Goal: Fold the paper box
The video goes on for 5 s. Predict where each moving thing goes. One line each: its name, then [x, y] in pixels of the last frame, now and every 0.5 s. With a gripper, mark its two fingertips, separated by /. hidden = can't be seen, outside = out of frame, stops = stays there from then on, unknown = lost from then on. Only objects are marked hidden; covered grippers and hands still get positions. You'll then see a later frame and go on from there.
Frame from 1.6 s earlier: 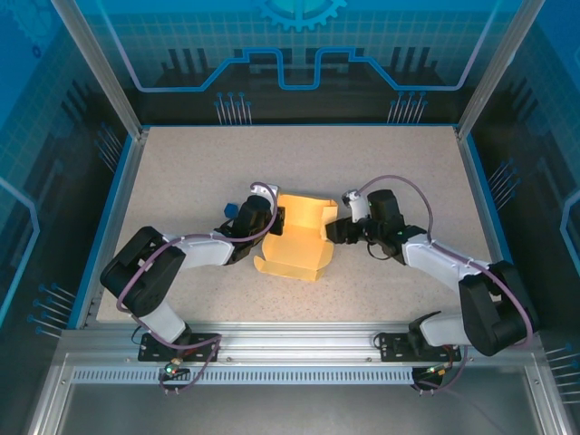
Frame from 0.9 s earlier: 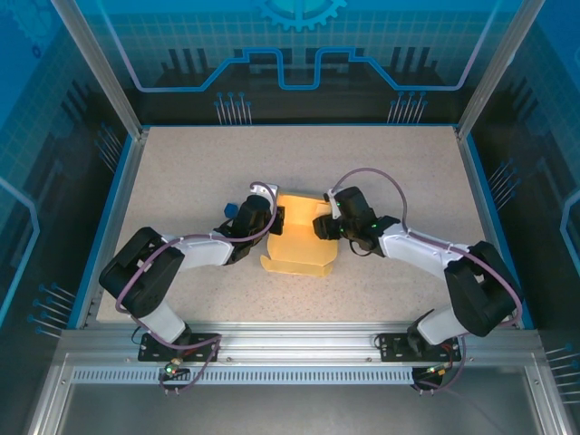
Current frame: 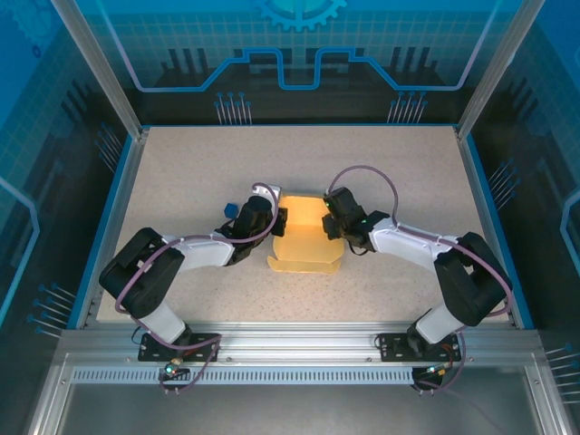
yellow paper box: [306, 235] [309, 235] [312, 236] [309, 237] [304, 238] [303, 238] [309, 235] [307, 235] [301, 237] [297, 239] [292, 242]
robot's left gripper: [280, 209]/[283, 209] [280, 210]/[282, 210] [279, 212]/[282, 213] [279, 211]/[282, 212] [279, 210]/[282, 211] [279, 210]/[282, 211] [280, 208]/[283, 209] [280, 209]/[282, 209] [279, 209]/[281, 210] [273, 215]/[276, 216] [266, 226]/[269, 227]
robot's right gripper: [332, 221]/[337, 220] [335, 218]/[338, 217] [336, 217]/[338, 216] [333, 217]/[338, 216] [323, 219]/[338, 214] [331, 214]/[339, 212] [336, 207]/[339, 206] [334, 207]/[339, 205] [316, 208]/[334, 204] [325, 208]/[345, 203] [335, 223]/[355, 219]

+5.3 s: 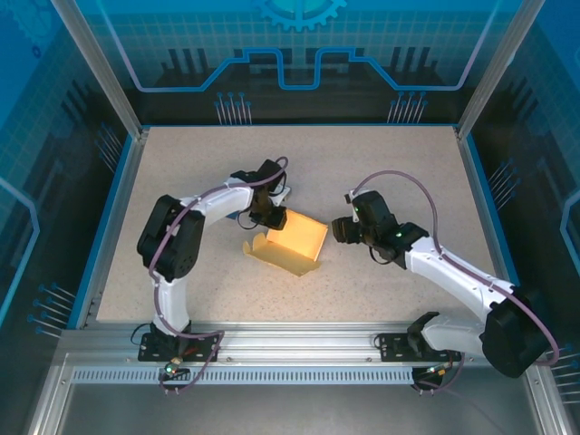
yellow paper box: [290, 243] [294, 239] [298, 234] [299, 234] [299, 233] [304, 230] [316, 224] [316, 222] [312, 220] stops
robot's left gripper: [274, 225]/[279, 227] [281, 216]/[294, 220] [272, 191]/[289, 196] [222, 220]/[242, 219] [240, 244]/[258, 242] [260, 228]/[277, 226] [282, 200]/[299, 198] [268, 195]/[285, 194] [249, 194]/[268, 192] [246, 198]/[265, 197] [247, 198]/[266, 197]
robot's right gripper: [338, 224]/[358, 220] [340, 229]/[360, 225] [341, 224]/[360, 222] [337, 217]/[356, 214] [337, 215]/[356, 211] [343, 216]/[362, 212] [354, 229]/[374, 226] [349, 244]/[367, 242] [321, 258]/[337, 253] [338, 227]/[355, 222] [333, 220]/[345, 211]

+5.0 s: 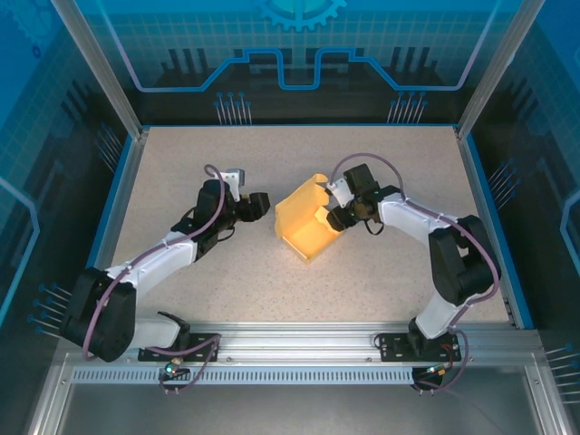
yellow paper box: [309, 218] [308, 218] [306, 218] [311, 210] [314, 207] [314, 208] [314, 208] [312, 209] stops
robot's left gripper: [247, 198]/[266, 197] [247, 199]/[266, 198] [247, 199]/[266, 198] [248, 199]/[267, 199] [249, 200]/[268, 200] [249, 200]/[268, 200] [251, 203]/[269, 202] [250, 209]/[268, 208] [242, 218]/[260, 215] [254, 211]/[272, 212] [272, 198]/[284, 202]
robot's right gripper: [333, 220]/[345, 212] [332, 226]/[340, 218] [333, 225]/[336, 220] [338, 219]/[339, 217] [341, 216]/[342, 215] [338, 216]/[346, 209] [340, 214]/[355, 208] [334, 220]/[348, 218] [328, 235]/[342, 233] [335, 203]/[352, 197] [334, 194]/[344, 189]

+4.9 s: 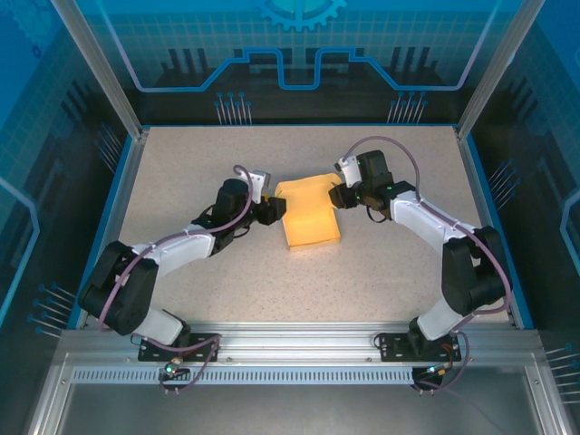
yellow paper box: [309, 210] [309, 210] [309, 210] [309, 205] [308, 199] [310, 202] [312, 211] [312, 221] [310, 227] [307, 230] [305, 232]
robot's left gripper: [270, 198]/[284, 201] [277, 203]/[282, 205] [279, 202]/[280, 202] [280, 198]/[280, 198] [281, 186]/[281, 186] [281, 196]/[281, 196] [283, 206]/[284, 206] [281, 214]/[282, 214] [281, 220]/[282, 220] [279, 226]/[283, 227] [273, 227]/[284, 230]
robot's right gripper: [333, 194]/[345, 188] [335, 193]/[338, 192] [334, 193]/[335, 193] [334, 191]/[334, 191] [333, 182]/[334, 182] [330, 189]/[331, 189] [333, 198]/[333, 198] [333, 208]/[333, 208] [334, 218]/[334, 218] stops

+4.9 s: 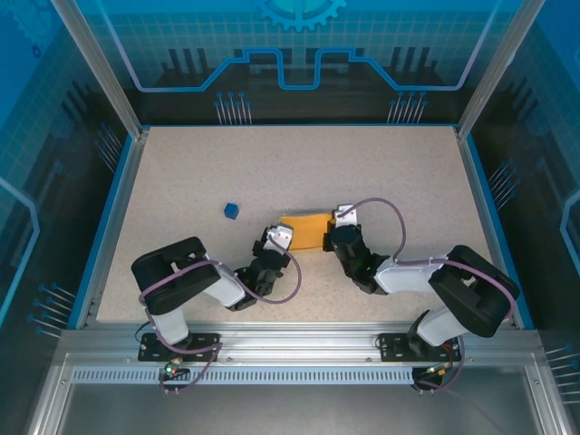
robot's left gripper: [275, 228]/[283, 231] [267, 227]/[282, 232] [259, 226]/[278, 232] [262, 200]/[281, 205] [251, 198]/[265, 195] [259, 221]/[267, 218] [273, 225]/[280, 223] [273, 228]/[280, 226] [267, 228]/[275, 226] [271, 198]/[283, 198] [305, 206]/[317, 212]

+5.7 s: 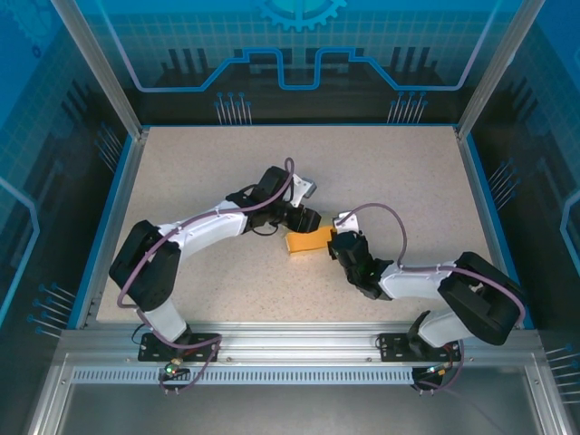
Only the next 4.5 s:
robot's left gripper: [307, 217]/[319, 223] [306, 224]/[318, 230] [305, 230]/[317, 236] [304, 233]/[316, 238] [296, 224]/[311, 230] [288, 205]/[305, 209] [294, 217]/[309, 221] [291, 226]/[306, 229] stops
robot's right gripper: [338, 228]/[344, 226] [346, 236]/[356, 234] [352, 223]/[367, 220] [333, 234]/[346, 231] [331, 232]/[344, 229] [330, 240]/[345, 235] [321, 266]/[334, 261] [324, 242]/[337, 241] [328, 249]/[342, 249] [324, 245]/[337, 247]

